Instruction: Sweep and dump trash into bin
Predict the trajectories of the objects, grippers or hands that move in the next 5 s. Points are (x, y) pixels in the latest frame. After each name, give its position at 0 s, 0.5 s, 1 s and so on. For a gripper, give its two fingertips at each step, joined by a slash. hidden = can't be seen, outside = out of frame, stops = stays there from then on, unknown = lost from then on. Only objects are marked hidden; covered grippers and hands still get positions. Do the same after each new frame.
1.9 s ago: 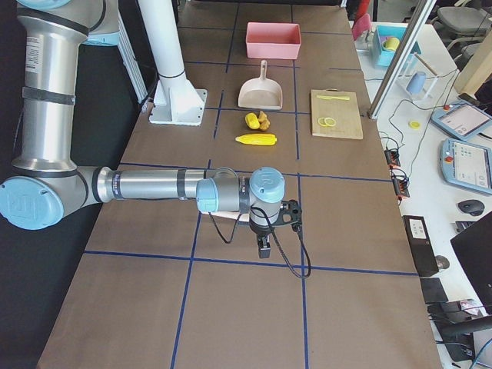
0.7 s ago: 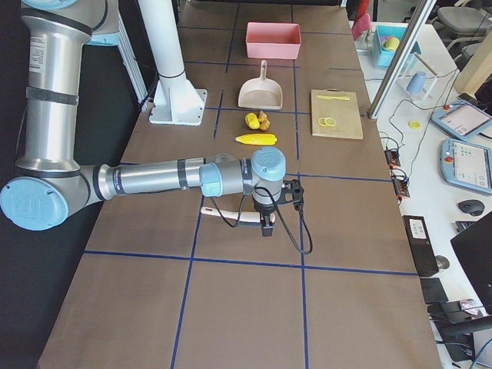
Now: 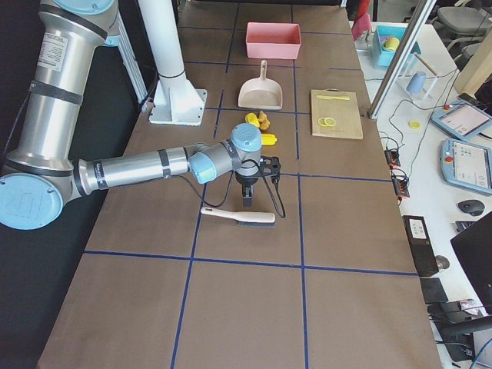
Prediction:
robot's left gripper: outside/(274, 0) outside/(274, 1) outside/(274, 1) outside/(274, 1) outside/(274, 1) outside/(277, 1) (287, 5)/(279, 10) (288, 29)/(276, 32) (282, 51)/(267, 53) (271, 64)/(256, 65) (270, 70)/(255, 70)
robot's right gripper: (248, 183)/(248, 204) (237, 196)/(237, 216) (229, 205)/(229, 224) (224, 210)/(225, 223) (225, 215)/(225, 221) stops

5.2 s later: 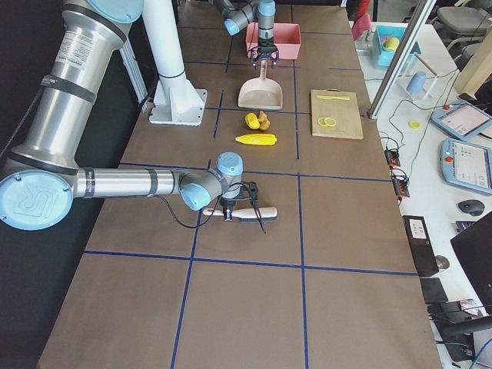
beige hand brush with dark bristles: (244, 214) (244, 214) (244, 214) (244, 214) (244, 214) (244, 214) (244, 214) (244, 214) (244, 214) (244, 208) (245, 201)
robot's left gripper: (270, 70)/(255, 71) (265, 75)/(250, 75) (267, 80)/(252, 81) (268, 83)/(254, 83) (266, 84)/(256, 84) (264, 84)/(259, 84) (267, 78)/(262, 78) (266, 70)/(261, 70) (263, 73)/(258, 72) (265, 78)/(260, 78) (266, 80)/(261, 80)

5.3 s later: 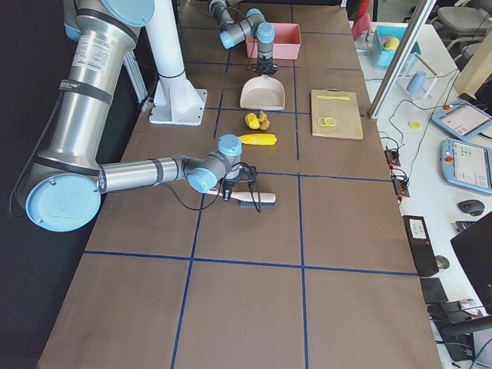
beige hand brush with dark bristles: (245, 198) (246, 176) (247, 154) (245, 142) (243, 130) (241, 125) (240, 121) (239, 116) (239, 111) (238, 106) (238, 104)
yellow corn cob: (257, 139) (257, 139) (257, 139) (258, 134) (259, 129) (259, 125) (260, 121) (259, 118) (259, 115) (259, 112) (261, 111)
yellow toy potato: (252, 121) (252, 121) (252, 121) (252, 119) (252, 116) (252, 114) (252, 112) (253, 108) (255, 102) (256, 99) (256, 98)
tan ginger root: (264, 121) (264, 121) (264, 121) (265, 119) (266, 118) (268, 116) (271, 114) (273, 114) stops
robot's right gripper: (228, 195)/(227, 201) (226, 175)/(225, 180) (230, 152)/(229, 156) (228, 135)/(227, 139) (227, 127)/(226, 131) (227, 122)/(227, 125) (226, 118)/(225, 122) (225, 114)/(224, 118) (225, 108)/(224, 112) (223, 102)/(222, 106) (223, 100)/(222, 104)

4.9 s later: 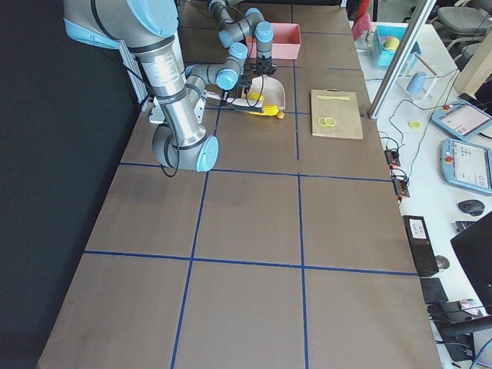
beige hand brush with dark bristles: (238, 103) (240, 106) (244, 112) (249, 119) (253, 124) (255, 118) (253, 113) (252, 108) (253, 104) (253, 100) (253, 99)
yellow corn cob: (261, 111) (261, 112) (261, 113) (261, 115) (261, 116) (262, 111) (261, 106) (261, 101) (262, 97) stops
tan ginger root: (275, 114) (277, 114) (277, 114) (277, 114) (277, 114) (278, 111) (278, 107) (276, 101) (274, 95) (273, 91) (272, 91)
robot's right gripper: (223, 101)/(222, 105) (225, 104)/(224, 107) (226, 113)/(225, 117) (232, 121)/(231, 125) (237, 124)/(237, 128) (239, 118)/(239, 122) (238, 113)/(237, 116) (236, 110)/(235, 113) (237, 103)/(237, 107) stops

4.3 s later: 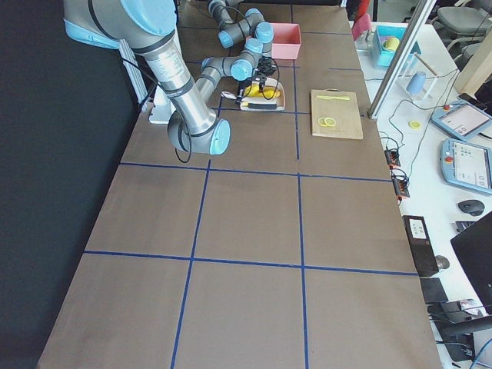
beige hand brush with dark bristles: (253, 101) (253, 99) (252, 98) (255, 99) (262, 102) (267, 117) (272, 133) (274, 144) (271, 147) stops
beige dustpan: (263, 92) (263, 92) (264, 92) (264, 93) (265, 93) (271, 87) (276, 80) (282, 72) (289, 57) (290, 42) (289, 27)
yellow corn cob: (262, 95) (262, 94) (262, 94) (263, 94) (264, 94) (269, 88) (274, 83) (280, 75) (286, 61) (287, 46) (286, 31)
yellow toy potato: (253, 90) (253, 90) (254, 90) (254, 90) (256, 90) (259, 85) (263, 79) (267, 71) (274, 57) (276, 42) (275, 26)
tan ginger root: (273, 91) (273, 91) (272, 91) (272, 91) (273, 91) (278, 85) (283, 79) (288, 71) (294, 57) (295, 42) (294, 26)
robot's left gripper: (264, 81)/(259, 81) (264, 81)/(259, 81) (264, 81)/(259, 81) (265, 81)/(260, 81) (263, 84)/(258, 84) (264, 85)/(259, 85) (270, 79)/(265, 79) (275, 66)/(270, 66) (280, 53)/(276, 54) (283, 35)/(278, 35) (283, 18)/(278, 18)
robot's right gripper: (237, 100)/(237, 104) (237, 99)/(237, 103) (237, 99)/(236, 102) (238, 96)/(237, 100) (245, 101)/(245, 105) (253, 119)/(253, 123) (257, 137)/(258, 141) (254, 148)/(255, 152) (250, 148)/(251, 152) stops

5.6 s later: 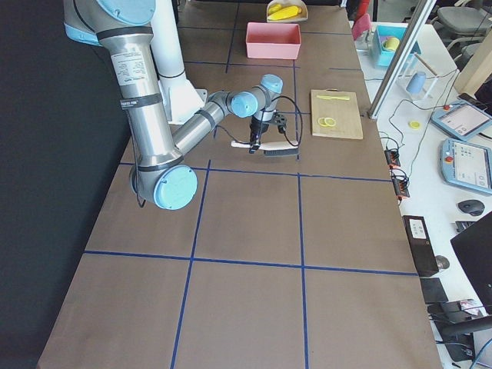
beige dustpan: (287, 9) (283, 9) (281, 8) (281, 6) (282, 7) (283, 9) (280, 18) (271, 39) (261, 59) (260, 70) (260, 80)
yellow corn cob: (284, 13) (281, 14) (278, 21) (275, 45) hidden hidden hidden hidden hidden hidden hidden
yellow toy potato: (274, 8) (273, 7) (271, 13) (270, 38) hidden hidden hidden hidden hidden hidden hidden
tan ginger root: (293, 8) (290, 7) (287, 12) (283, 33) hidden hidden hidden hidden hidden hidden hidden
robot's left gripper: (285, 6)/(280, 6) (284, 2)/(279, 2) outside outside outside outside (285, 7)/(280, 7) (277, 29)/(272, 29) (265, 51)/(260, 50) (255, 67)/(250, 66) (257, 80)/(252, 79)

